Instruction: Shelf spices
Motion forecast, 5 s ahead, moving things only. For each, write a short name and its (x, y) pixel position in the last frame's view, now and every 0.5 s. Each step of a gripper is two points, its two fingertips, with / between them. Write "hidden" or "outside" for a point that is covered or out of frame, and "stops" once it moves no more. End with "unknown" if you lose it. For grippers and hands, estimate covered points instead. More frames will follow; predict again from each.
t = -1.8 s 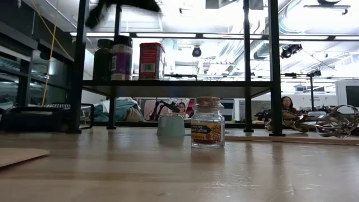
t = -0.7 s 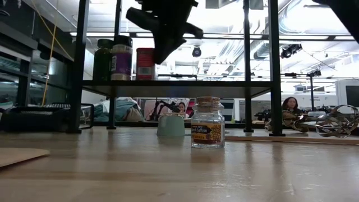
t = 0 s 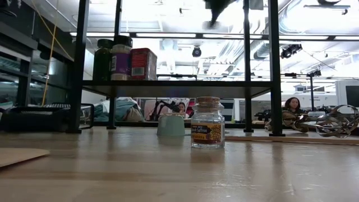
green spice tin: hidden hidden hidden hidden hidden hidden hidden (168, 12) (168, 26) (168, 43) (168, 61)
left gripper: outside outside outside outside outside outside outside (150, 4)/(162, 0) (159, 9)/(169, 3) (170, 14)/(179, 6) (181, 19)/(189, 9)
right gripper: (210, 26)/(213, 26) outside outside (309, 36)/(315, 38) (305, 39)/(311, 40) (301, 40)/(308, 42) (315, 42)/(322, 43) (329, 44)/(337, 45) (330, 43)/(338, 45) (328, 42)/(336, 43) (327, 41)/(334, 42)

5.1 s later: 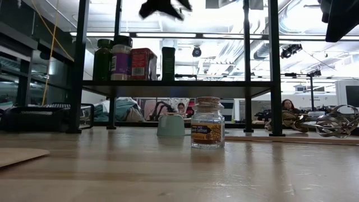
glass saffron jar: (208, 123) (208, 123) (208, 123) (208, 123) (206, 123) (215, 119) (200, 87) (192, 70) stops
right gripper: (326, 41)/(334, 42) (279, 31)/(283, 34) (238, 76)/(244, 79) (215, 96)/(220, 99) (194, 112)/(199, 117) (205, 110)/(209, 115) (190, 83)/(203, 85) (182, 70)/(201, 70) (184, 62)/(204, 64) outside outside

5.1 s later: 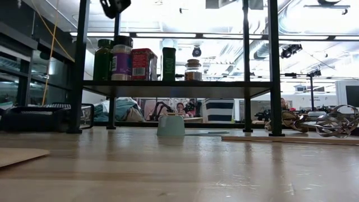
green spice tin: (168, 64) (168, 65) (168, 65) (168, 66) (168, 68) (168, 70) stops
glass saffron jar: (193, 70) (193, 71) (192, 71) (192, 71) (191, 73) (190, 76) stops
black shelf rack: (178, 66) (178, 66) (178, 67) (178, 67) (175, 67) (173, 68) stops
silver metal cookie cutters: (334, 121) (332, 121) (329, 122) (327, 122) stops
left gripper: outside outside outside (87, 76)/(86, 73) (83, 82)/(82, 79) (79, 88)/(78, 85) (75, 93)/(74, 89) (71, 90)/(69, 87) (72, 44)/(71, 41) (76, 34)/(75, 31) (82, 39)/(81, 36)
right gripper: outside outside outside (309, 119)/(311, 122) (291, 110)/(293, 113) (274, 101)/(276, 104) (261, 94)/(263, 97) (268, 96)/(270, 98) (272, 63)/(273, 65) (274, 53)/(275, 56) (275, 55)/(276, 58)

